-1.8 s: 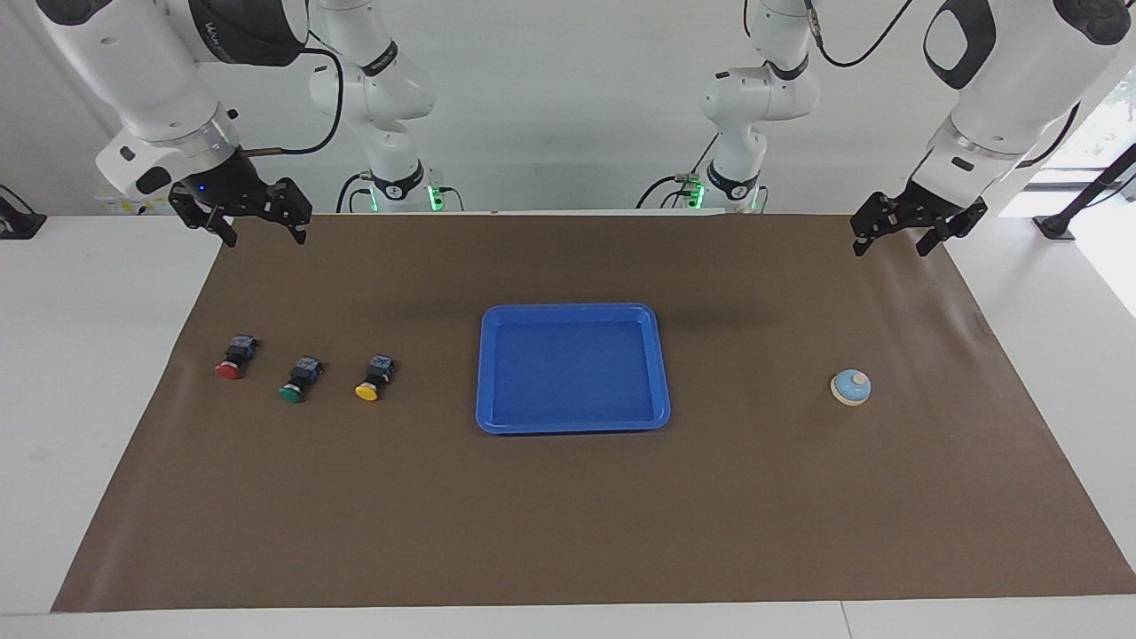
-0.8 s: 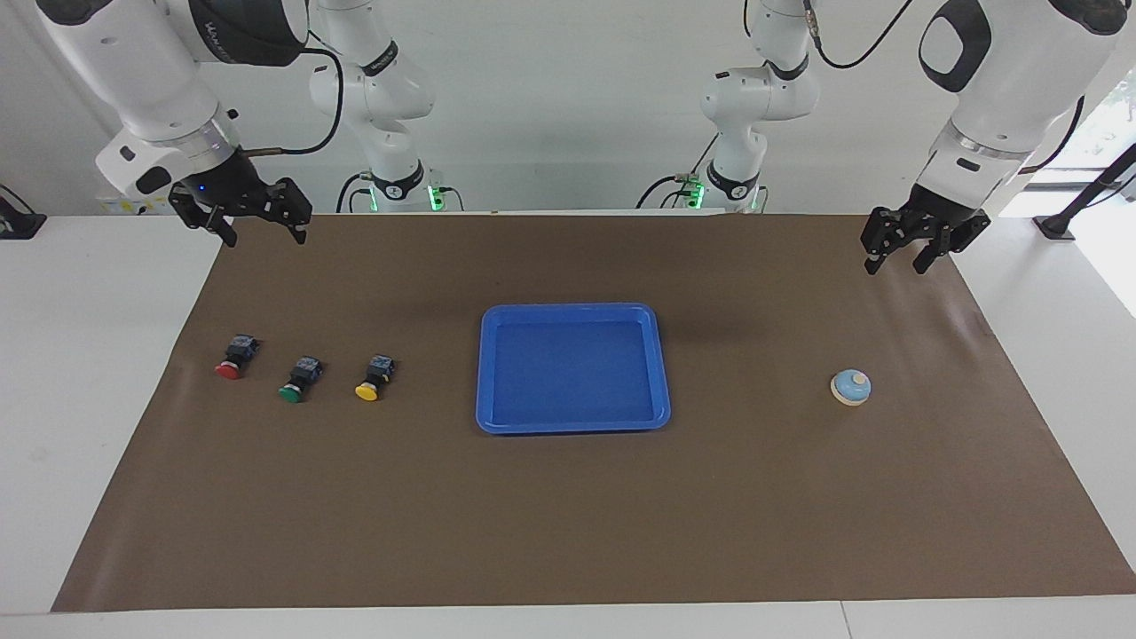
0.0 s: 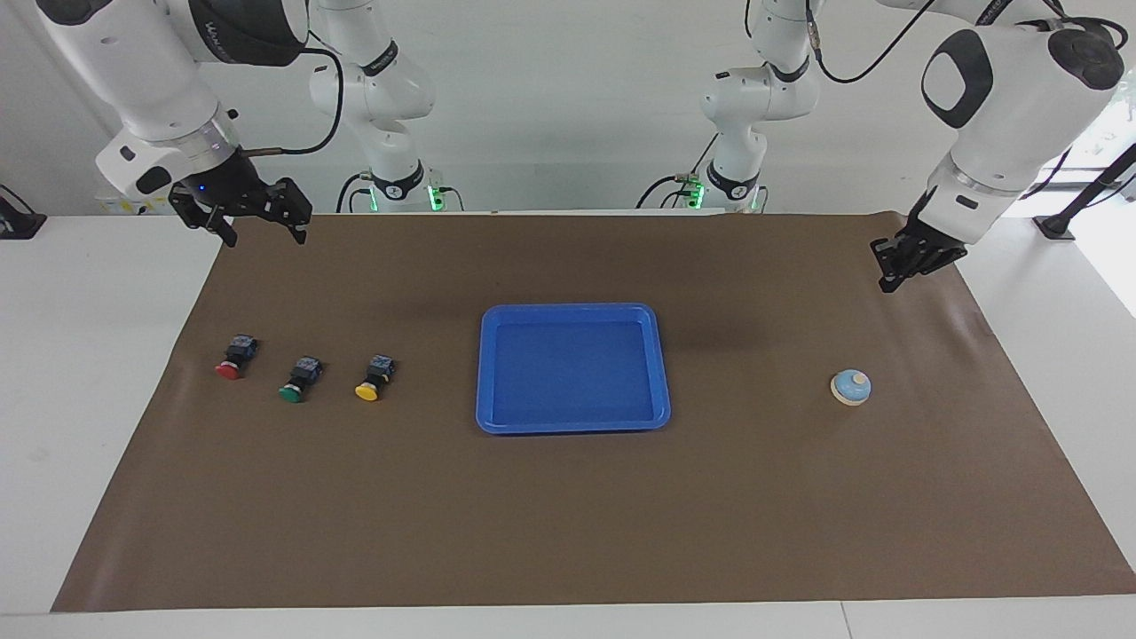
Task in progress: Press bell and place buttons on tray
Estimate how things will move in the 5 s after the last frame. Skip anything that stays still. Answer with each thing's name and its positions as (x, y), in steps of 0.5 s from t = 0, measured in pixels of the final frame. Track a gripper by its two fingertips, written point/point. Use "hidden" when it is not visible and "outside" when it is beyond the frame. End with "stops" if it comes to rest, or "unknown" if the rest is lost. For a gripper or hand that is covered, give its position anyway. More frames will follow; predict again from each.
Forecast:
robot's left gripper: (892, 291)/(892, 291) (894, 340)/(895, 340) (893, 366)/(894, 366) (878, 374)/(879, 374) (867, 382)/(867, 382) (870, 383)/(871, 383) (888, 297)/(889, 297) (869, 254)/(883, 253) (851, 249)/(908, 246) stops
robot's right gripper: (234, 241)/(298, 239) (234, 241)/(298, 239) (234, 241)/(298, 239) (234, 241)/(298, 239) (234, 241)/(298, 239) (234, 241)/(298, 239) (234, 241)/(298, 239) (235, 238)/(299, 236) (242, 241)/(306, 239) (319, 282)/(374, 286) (346, 342)/(392, 350)

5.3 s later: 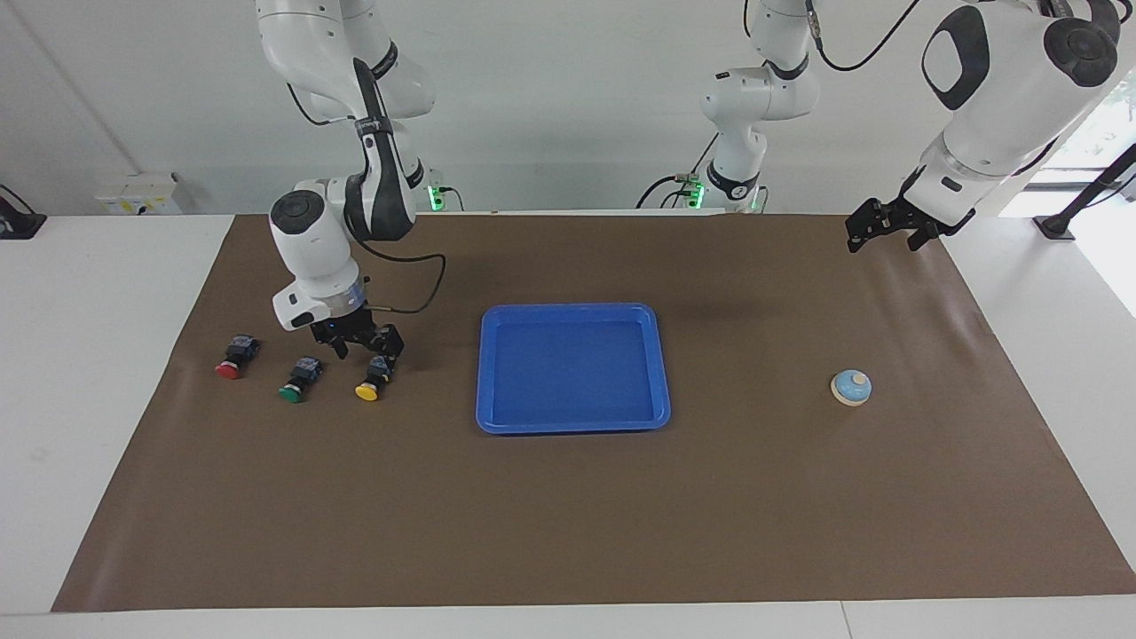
yellow push button: (375, 378) (374, 378) (391, 369) (460, 351) (521, 350) (524, 363) stops
robot's right gripper: (345, 356)/(390, 365) (355, 371)/(395, 379) (370, 373)/(389, 377) (466, 341)/(489, 340) (515, 350)/(536, 347) (512, 364)/(533, 361) (472, 360)/(519, 361) (365, 347)/(415, 356) (278, 350)/(324, 360) (279, 363)/(323, 371) (294, 378)/(319, 383)

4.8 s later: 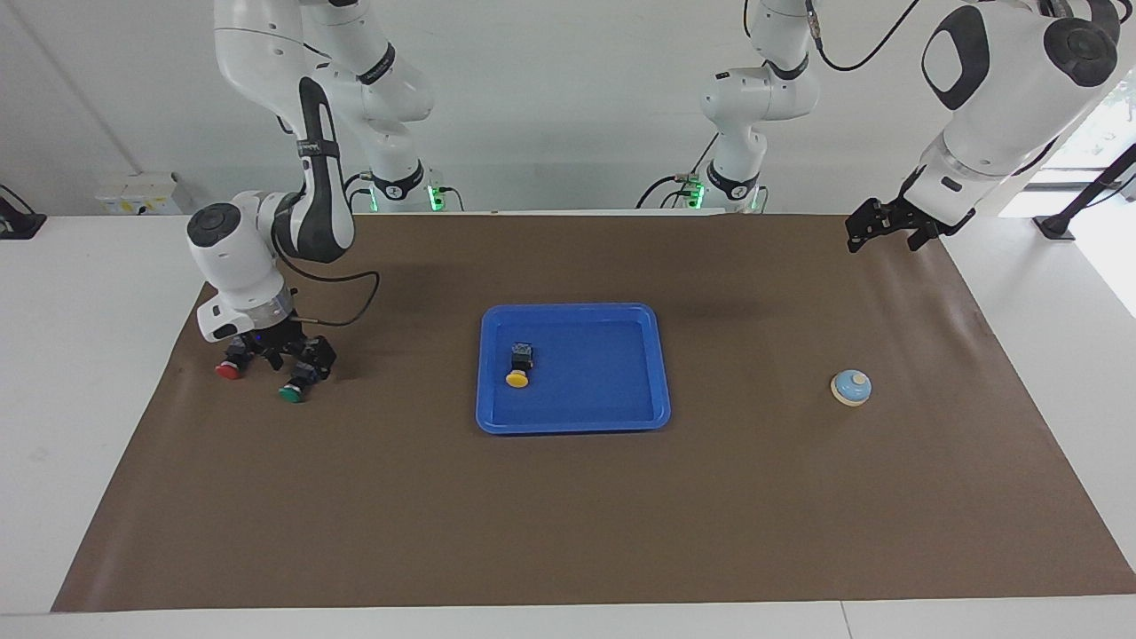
green push button: (300, 380) (312, 379) (412, 368) (513, 357) (567, 357) stops
robot's right gripper: (289, 375)/(324, 382) (303, 376)/(322, 380) (407, 347)/(429, 350) (527, 328)/(549, 331) (558, 359)/(578, 363) (547, 359)/(578, 365) (464, 337)/(513, 352) (295, 323)/(346, 338) (222, 330)/(269, 338) (221, 336)/(266, 343) (218, 342)/(262, 349)

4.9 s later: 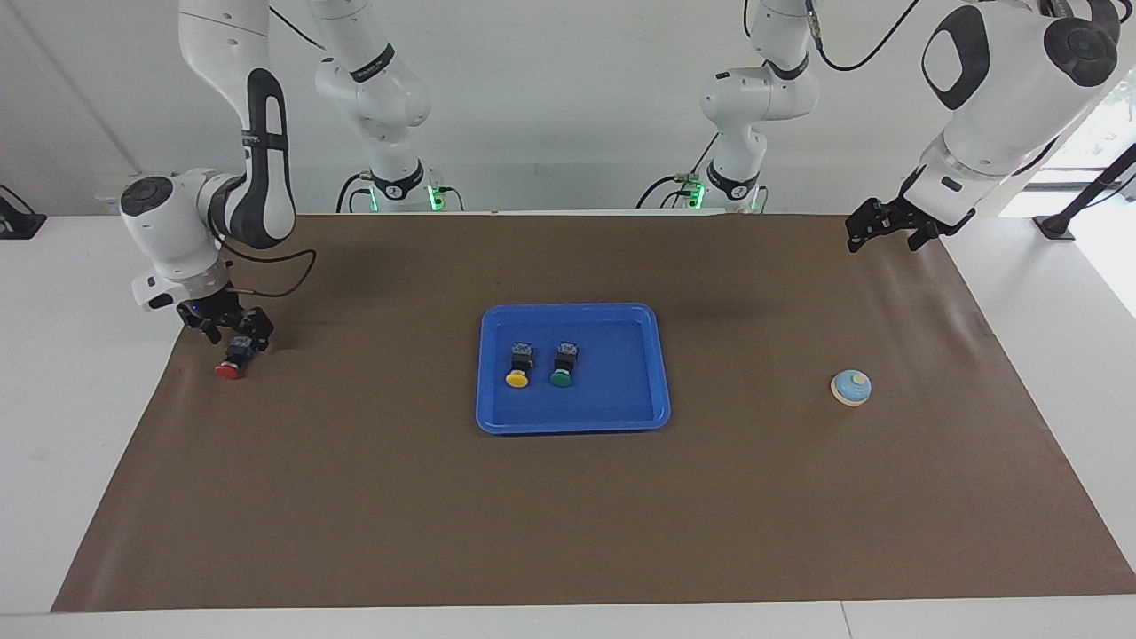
red push button: (236, 357) (240, 356) (315, 350) (390, 344) (492, 326) (571, 345) (594, 360) (612, 349) stops
robot's right gripper: (217, 341)/(261, 348) (229, 350)/(257, 354) (237, 351)/(257, 353) (327, 342)/(350, 345) (485, 315)/(507, 318) (567, 336)/(588, 339) (587, 355)/(607, 358) (606, 341)/(626, 342) (590, 321)/(637, 326) (486, 304)/(540, 313) (360, 302)/(419, 304)

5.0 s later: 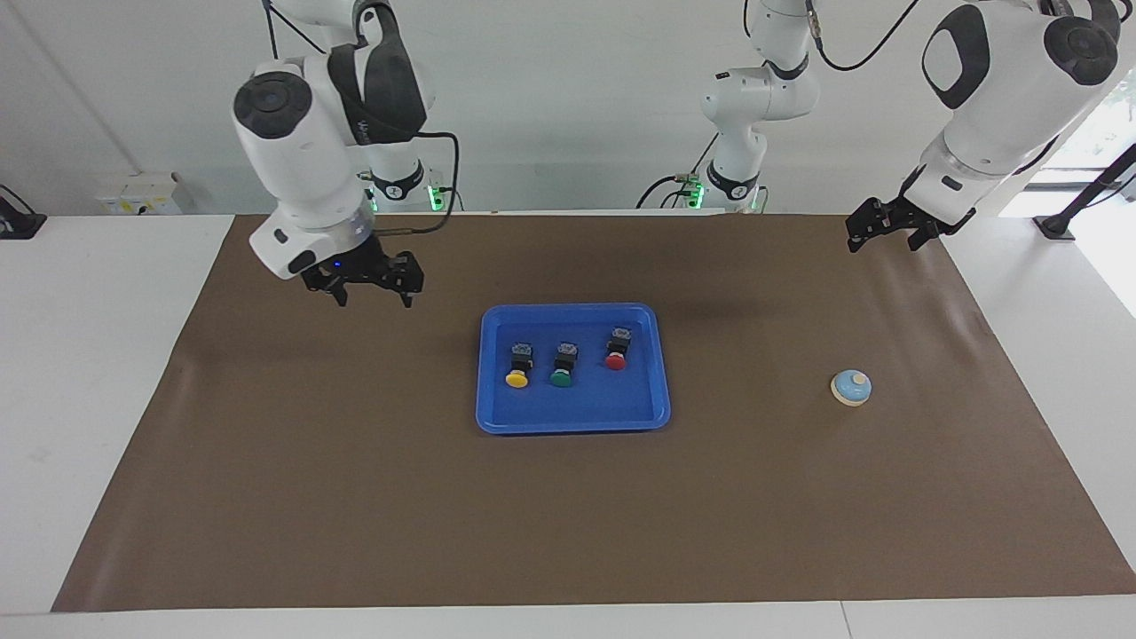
robot's left gripper: (857, 246)/(913, 243) (857, 246)/(913, 243) (857, 246)/(913, 243) (857, 246)/(913, 243) (857, 246)/(913, 243) (857, 246)/(913, 243) (857, 246)/(913, 243) (862, 259)/(918, 256) (905, 305)/(917, 303) (889, 352)/(890, 352) (877, 366)/(878, 366)
robot's right gripper: (347, 301)/(407, 302) (267, 262)/(330, 261) (246, 241)/(311, 242) stops

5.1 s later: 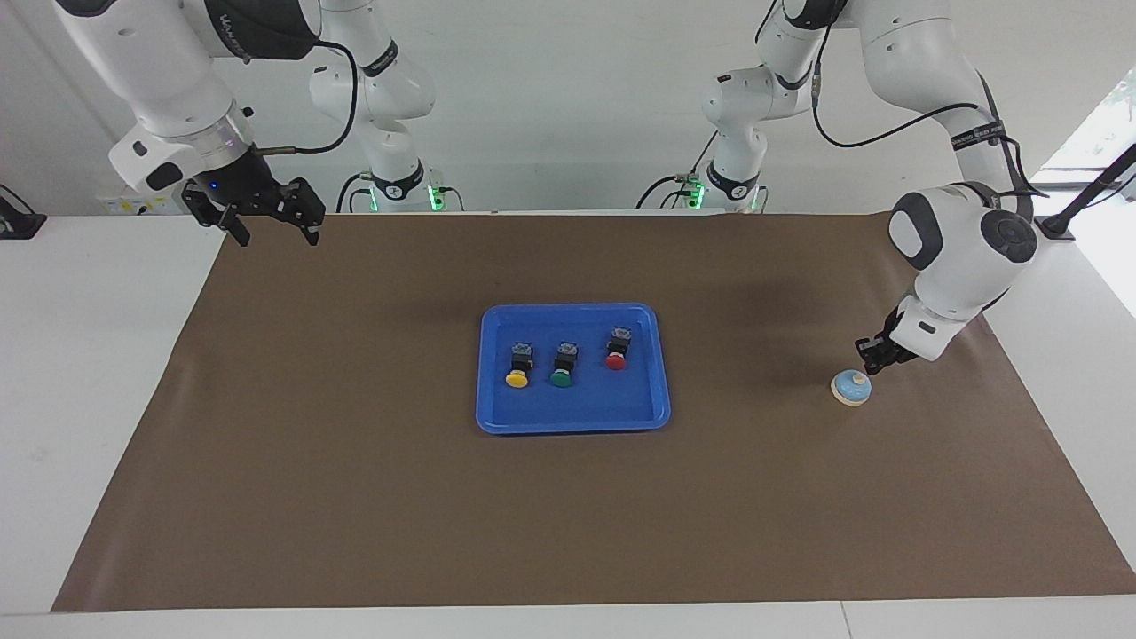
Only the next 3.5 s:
robot's left gripper: (875, 369)/(876, 369) (864, 381)/(864, 381) (877, 334)/(877, 334) (845, 272)/(884, 271) (841, 253)/(897, 250) (841, 239)/(897, 236) (848, 237)/(904, 232) (850, 235)/(907, 230)

